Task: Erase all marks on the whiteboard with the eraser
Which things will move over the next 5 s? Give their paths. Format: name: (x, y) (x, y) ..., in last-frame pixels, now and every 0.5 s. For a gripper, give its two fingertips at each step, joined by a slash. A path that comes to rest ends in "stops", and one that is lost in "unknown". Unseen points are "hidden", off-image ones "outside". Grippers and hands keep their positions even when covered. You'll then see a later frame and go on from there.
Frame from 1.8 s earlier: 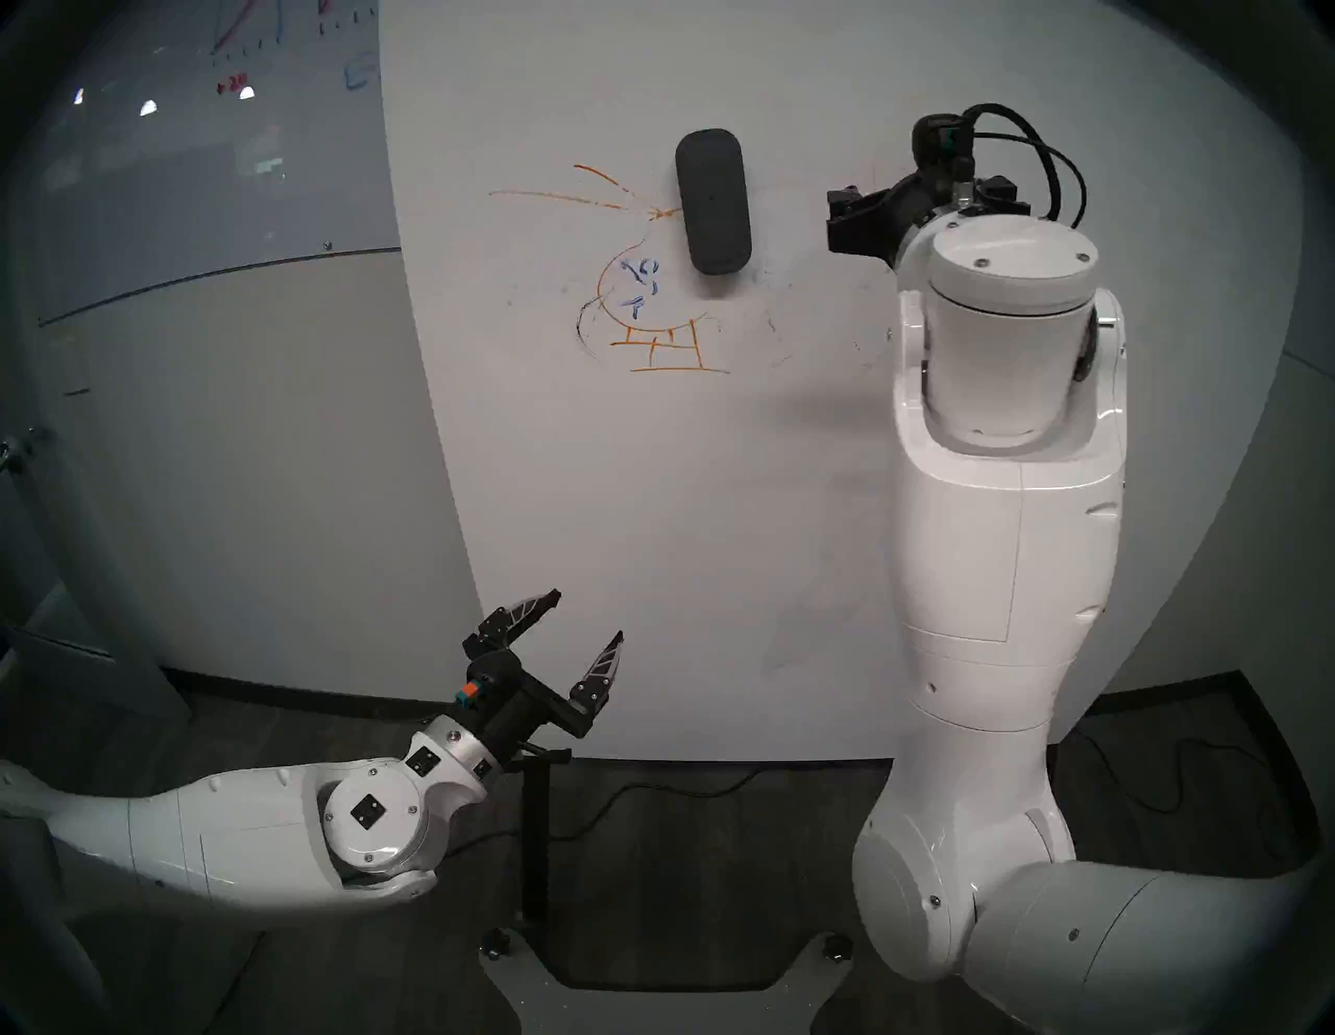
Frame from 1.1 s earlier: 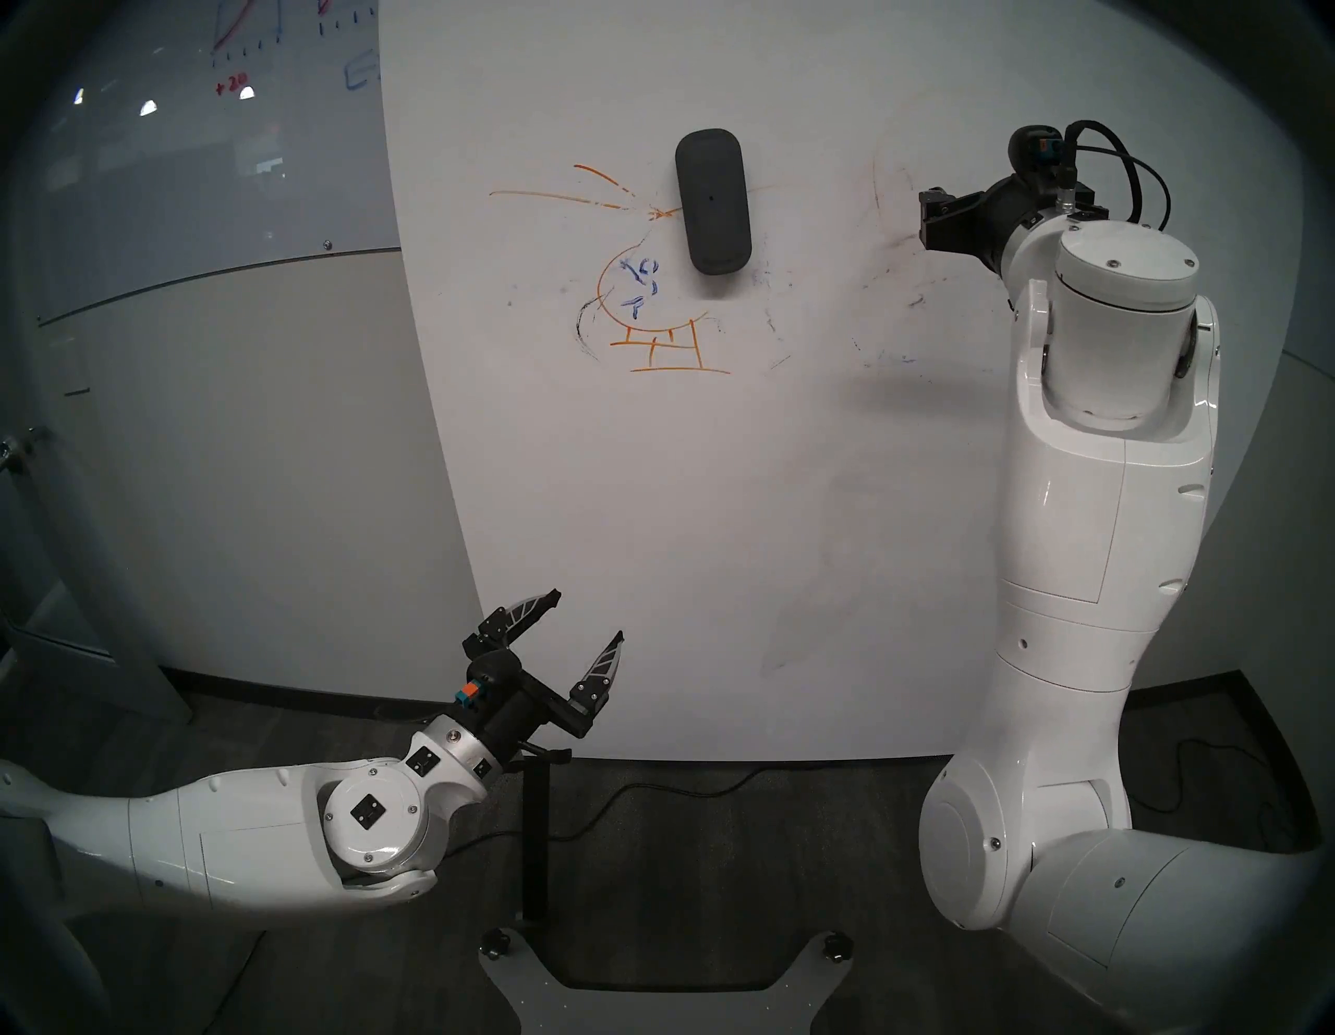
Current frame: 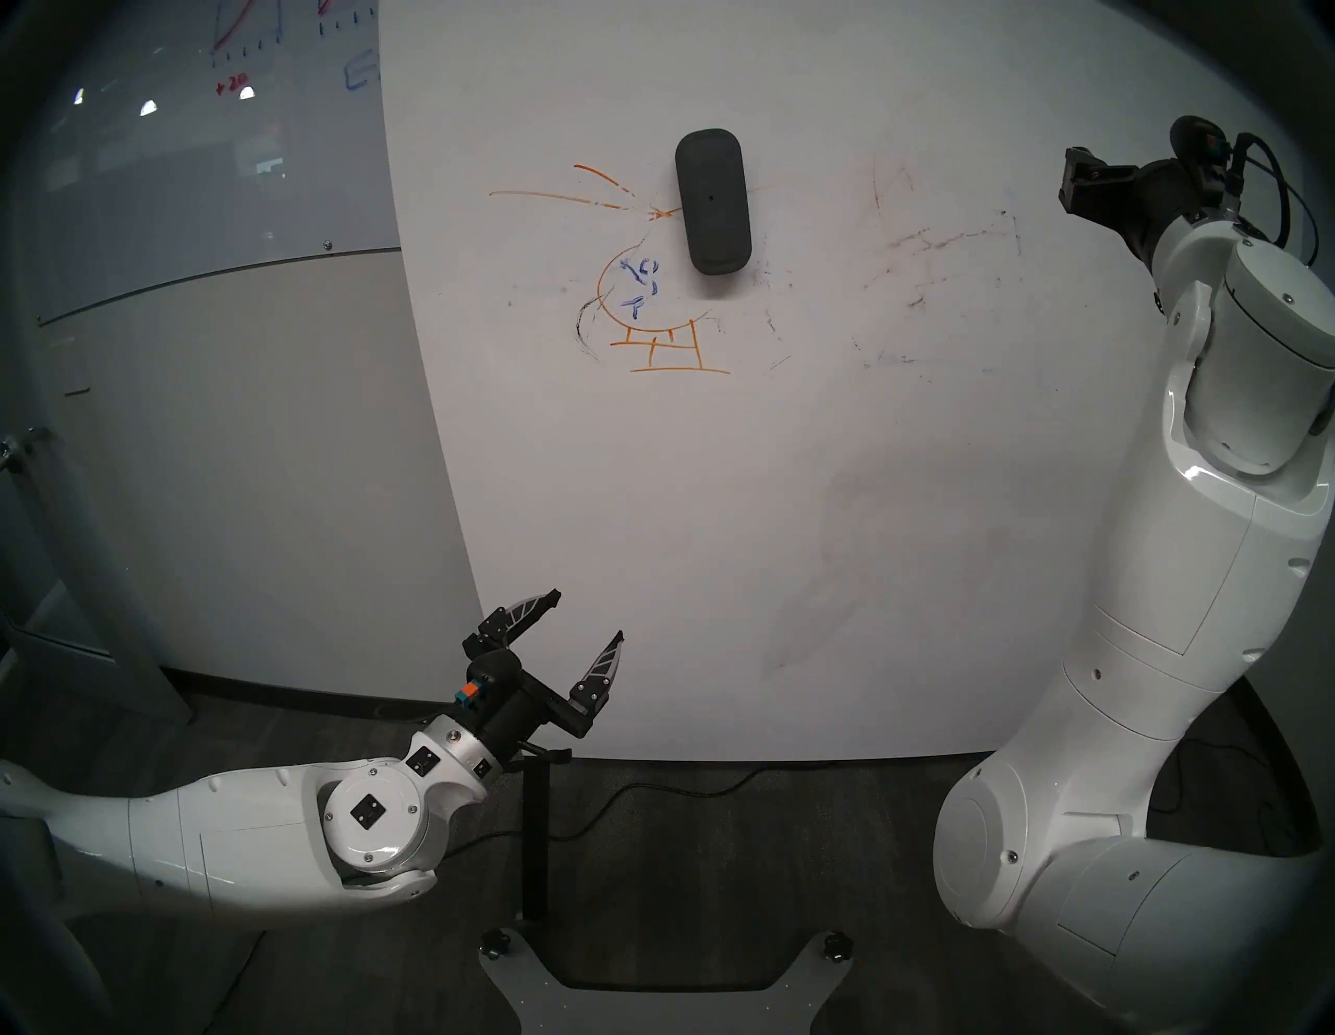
robot's left gripper: (561, 593)/(620, 630) (561, 593)/(620, 630) (564, 594)/(622, 632) (561, 593)/(617, 636) (559, 586)/(616, 630) (610, 445)/(678, 485) (652, 353)/(722, 389) (705, 322)/(771, 360) (765, 274)/(833, 312) (813, 204)/(884, 247) (748, 92)/(831, 125)
robot's right gripper: outside/(1083, 161) (1144, 207)/(1084, 178) stops

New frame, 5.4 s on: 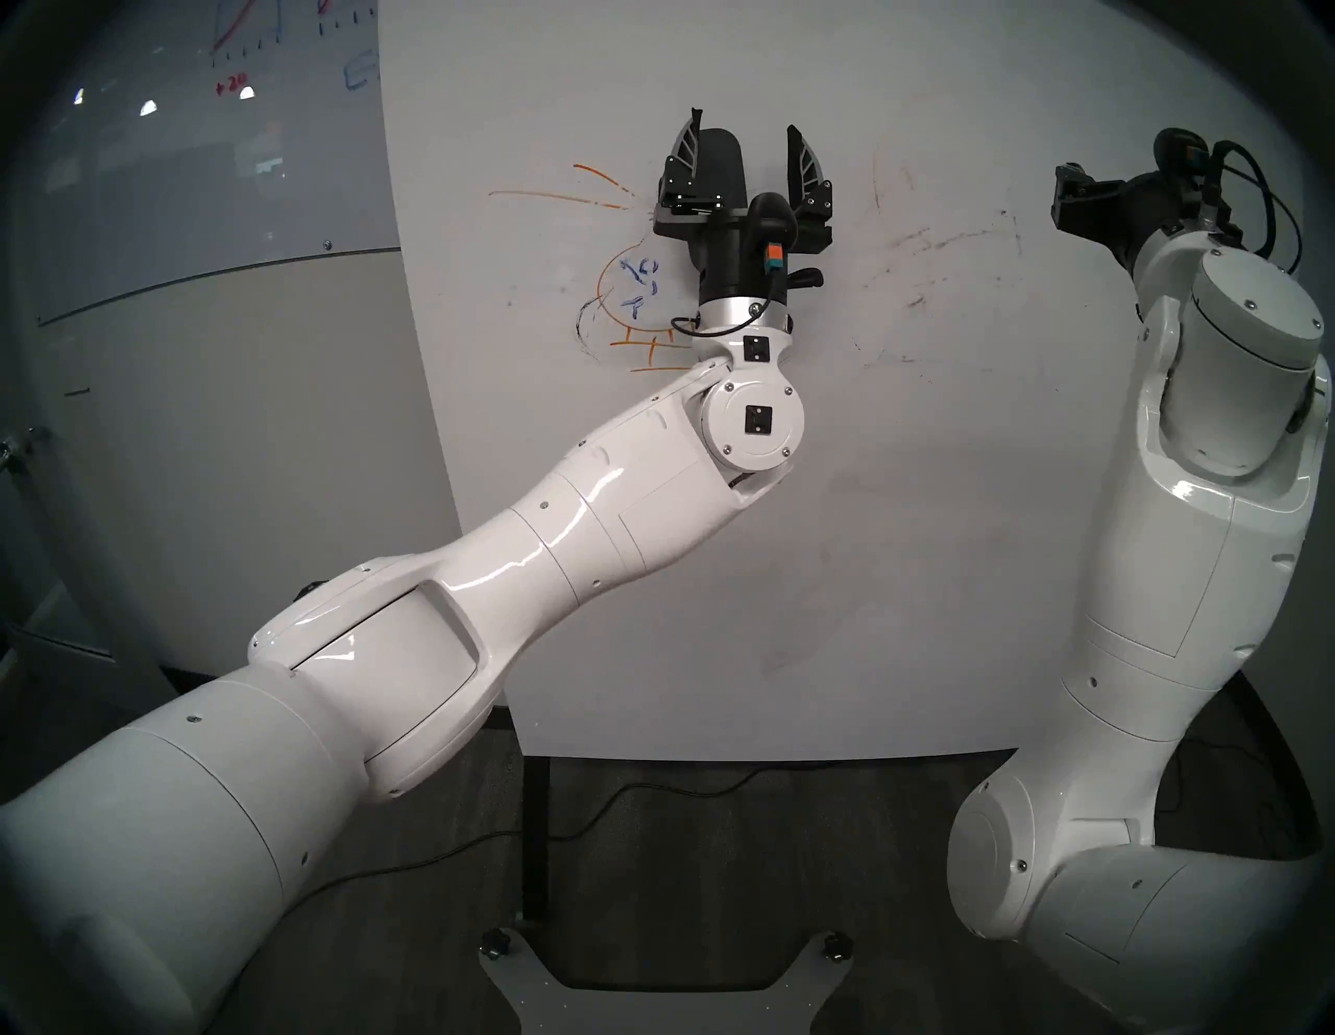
robot's left gripper: (705, 102)/(796, 116) (695, 125)/(788, 115) (682, 142)/(775, 148) (678, 181)/(765, 180) (659, 198)/(745, 193) stops

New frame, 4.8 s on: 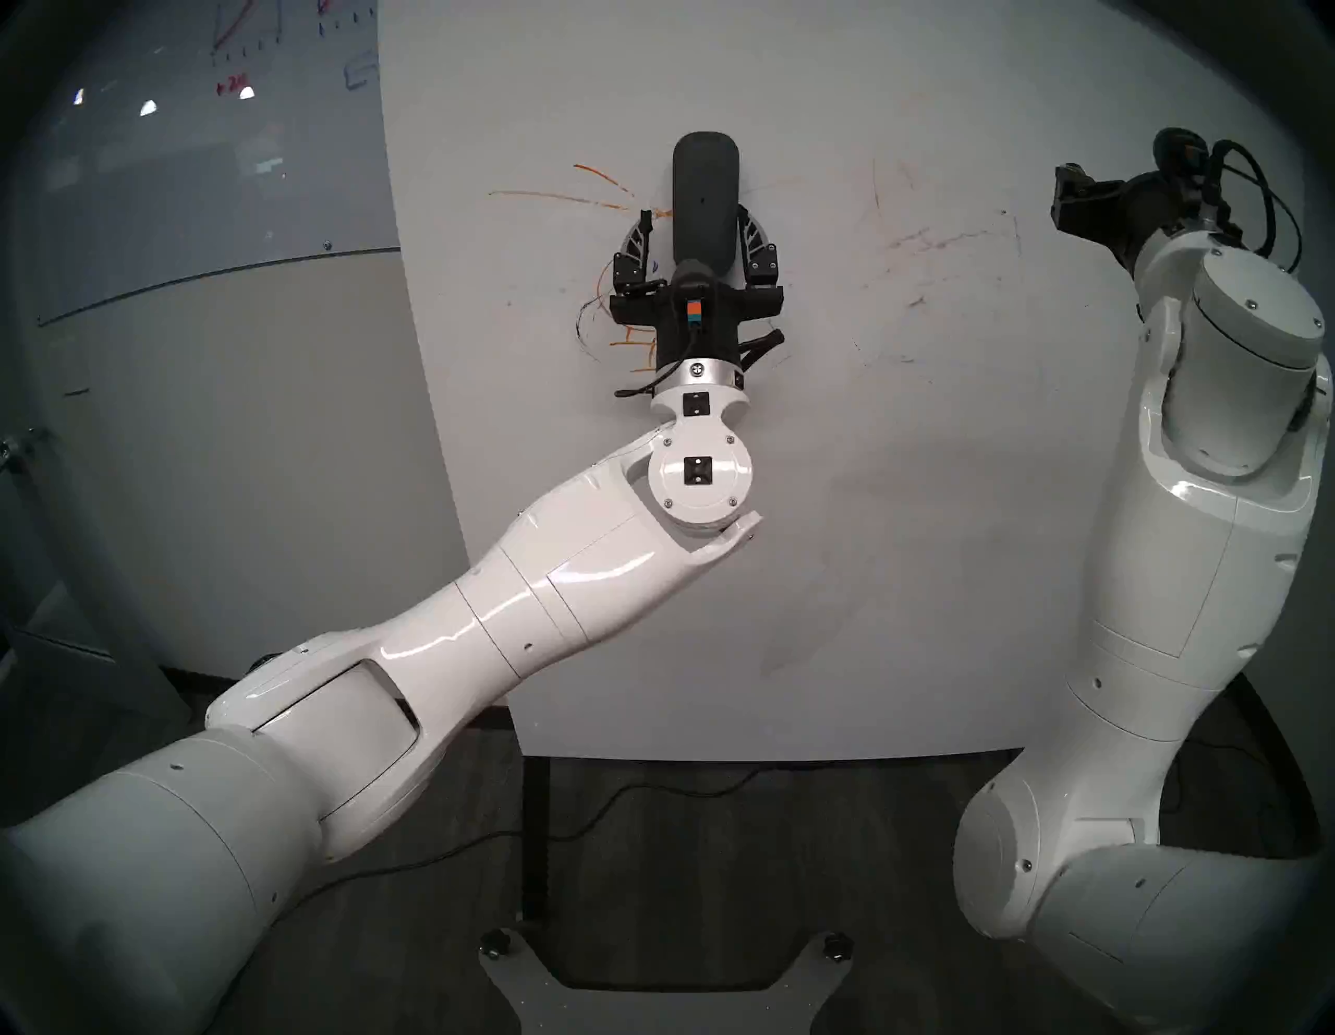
dark gray eraser: (705, 205) (698, 205) (695, 205) (695, 205) (695, 205) (686, 200) (643, 246) (667, 280) (665, 277) (645, 273) (649, 282)
robot's left gripper: (653, 205)/(739, 199) (658, 208)/(742, 205) (643, 212)/(728, 200) (642, 212)/(728, 203) (641, 206)/(726, 207) (659, 207)/(708, 207) (619, 258)/(665, 249) (644, 289)/(690, 284) (639, 286)/(687, 285) (624, 285)/(670, 277) (629, 294)/(674, 283)

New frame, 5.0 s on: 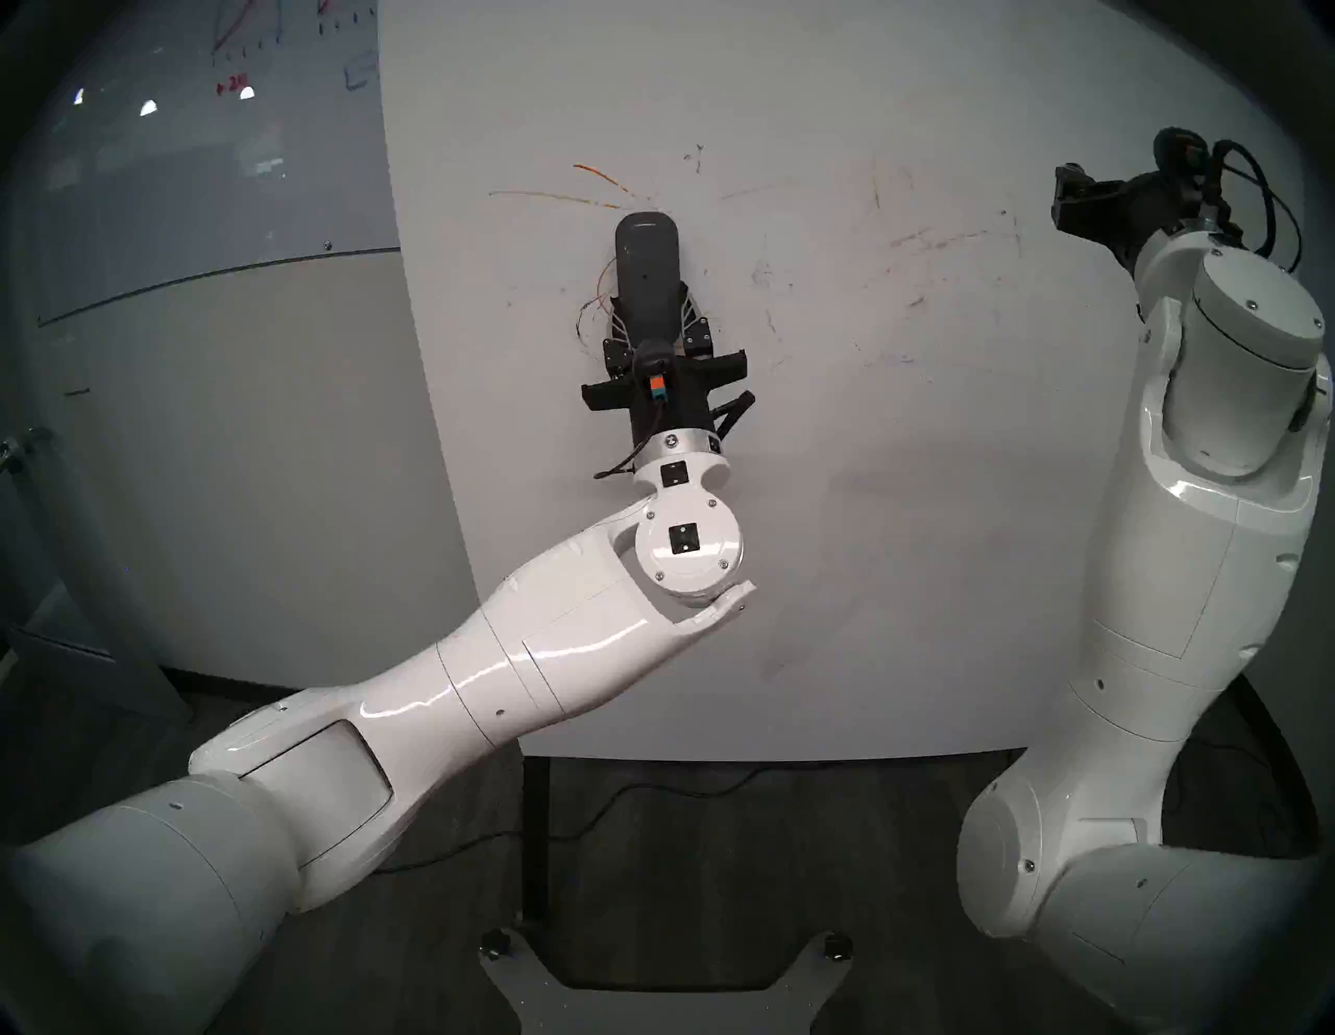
dark gray eraser: (649, 282) (655, 280) (607, 214) (559, 149) (573, 196) (626, 334) (626, 350) (627, 338) (624, 328) (621, 319) (620, 311)
robot's left gripper: (629, 294)/(674, 283) (632, 291)/(677, 283) (539, 179)/(586, 168) (522, 135)/(566, 118) (574, 195)/(616, 178) (609, 371)/(647, 356) (611, 354)/(649, 343) (611, 337)/(649, 326) (611, 326)/(650, 316) (607, 314)/(647, 305) (605, 306)/(645, 298)

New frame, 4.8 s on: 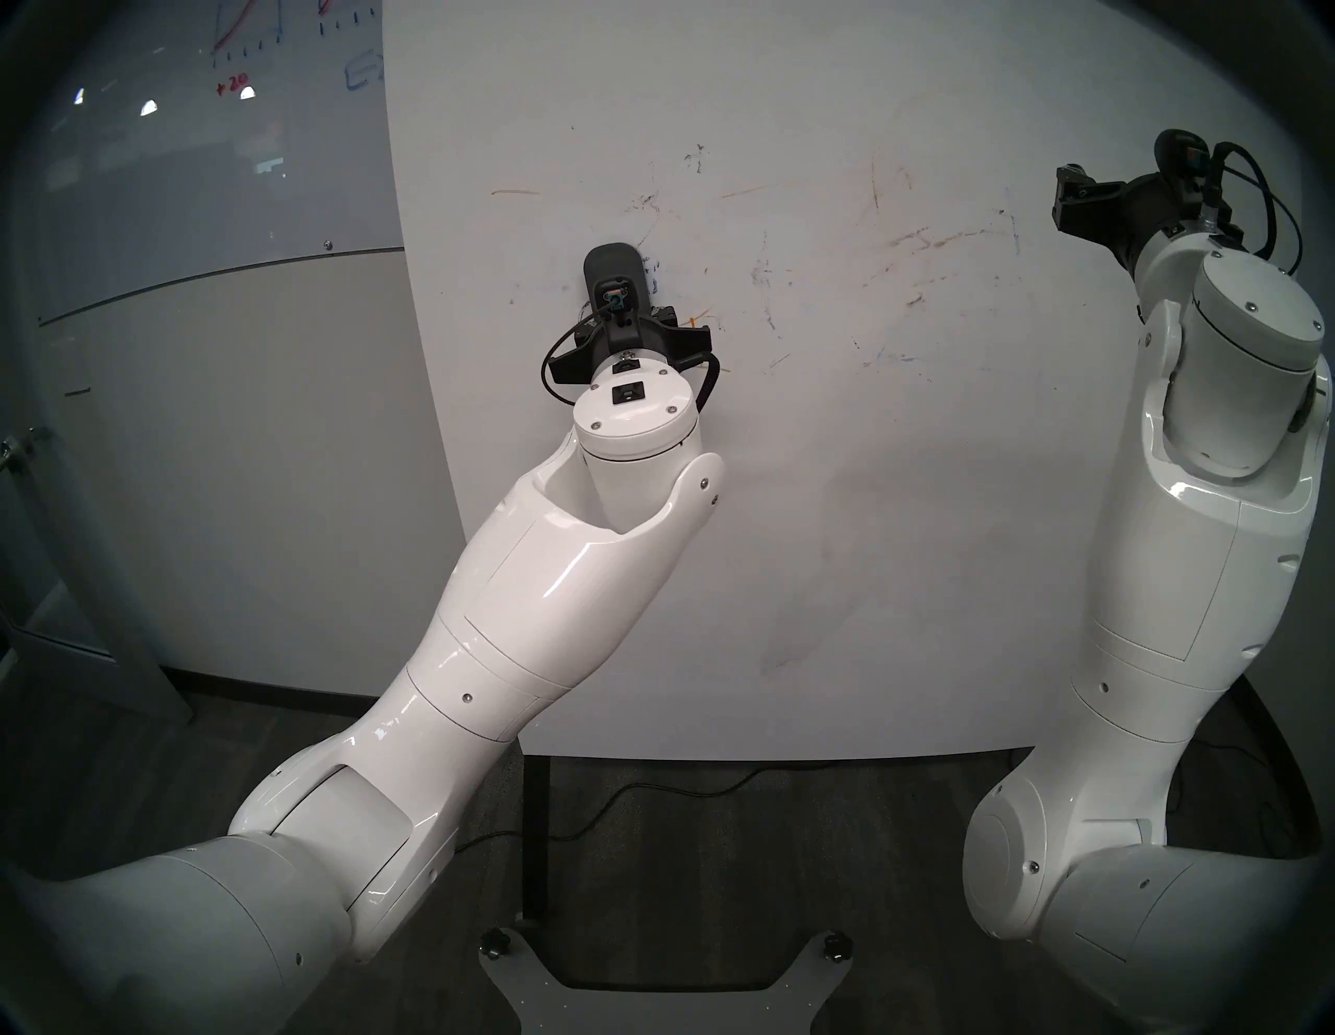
dark gray eraser: (620, 313) (622, 309) (625, 315) (634, 331) (660, 377) (663, 385) (665, 389) (664, 387) (660, 383) (656, 379) (653, 372)
robot's left gripper: (605, 308)/(645, 299) (606, 306)/(646, 298) (607, 314)/(647, 307) (613, 329)/(651, 321) (645, 385)/(682, 380) (646, 392)/(682, 386) (646, 386)/(682, 382) (646, 382)/(682, 377) (643, 378)/(680, 372) (643, 377)/(679, 370) (640, 367)/(677, 359)

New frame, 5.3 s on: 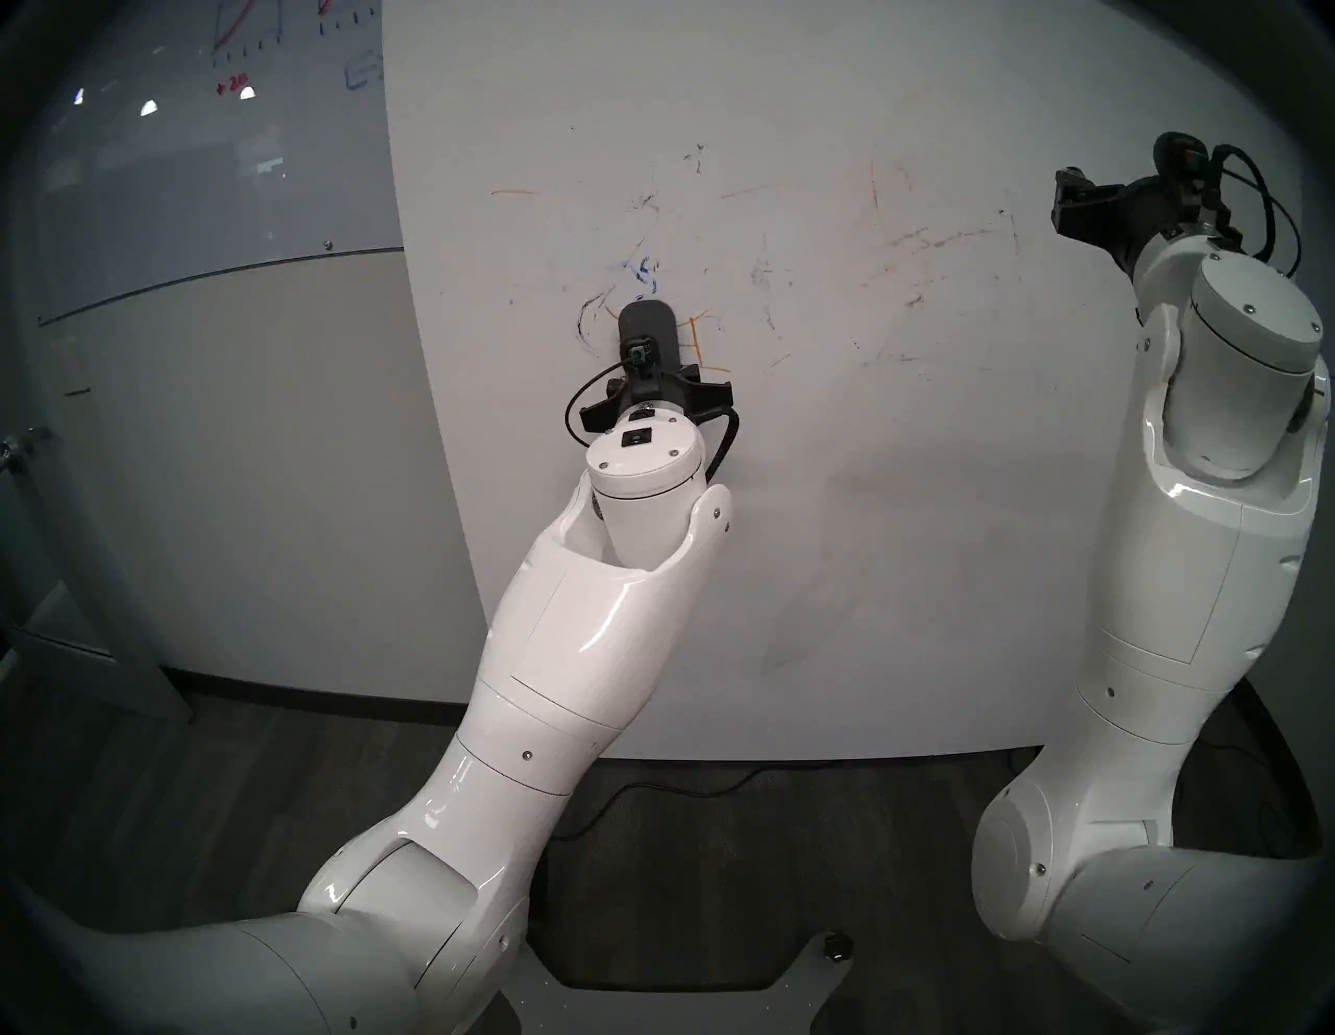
dark gray eraser: (651, 367) (649, 363) (649, 359) (647, 348) (647, 326) (645, 290) (640, 248) stops
robot's left gripper: (640, 365)/(677, 358) (640, 362)/(677, 355) (639, 357)/(677, 351) (639, 347)/(676, 340) (638, 329)/(676, 321) (636, 294)/(676, 286) (631, 254)/(671, 246) (632, 244)/(672, 240) (632, 239)/(671, 237) (629, 242)/(667, 237) (624, 252)/(663, 243)

